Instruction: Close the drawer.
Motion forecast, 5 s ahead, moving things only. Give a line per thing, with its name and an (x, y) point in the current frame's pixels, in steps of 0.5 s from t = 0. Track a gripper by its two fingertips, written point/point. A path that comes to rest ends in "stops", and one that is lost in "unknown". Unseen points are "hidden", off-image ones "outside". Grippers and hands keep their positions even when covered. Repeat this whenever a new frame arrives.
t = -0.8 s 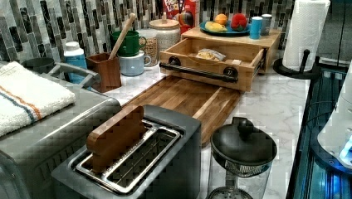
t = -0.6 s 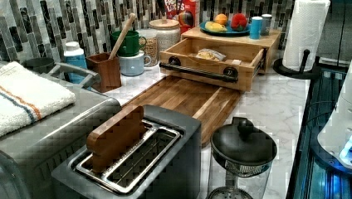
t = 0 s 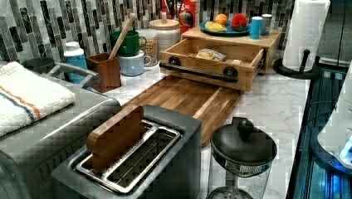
wooden drawer with black handle: (212, 63) (212, 63) (212, 63) (212, 63) (212, 63) (212, 63) (212, 63) (213, 63) (214, 61) (216, 60) (218, 58)
robot gripper: (158, 16)/(178, 15) (155, 22)/(177, 21) (153, 34)/(169, 32) (152, 44)/(160, 43) (162, 57)/(164, 56) (169, 83)/(171, 82) (185, 103)/(187, 102) (179, 91)/(181, 90) (186, 89)/(187, 88) (192, 87)/(193, 86) (199, 85)/(200, 84)

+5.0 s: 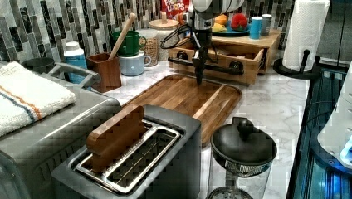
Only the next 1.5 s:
wooden drawer with black handle: (218, 58) (221, 55) (224, 52) (227, 49)
robot gripper: (199, 85)/(200, 84) (201, 80)/(203, 79) (204, 74)/(206, 73) (207, 69)/(208, 68)

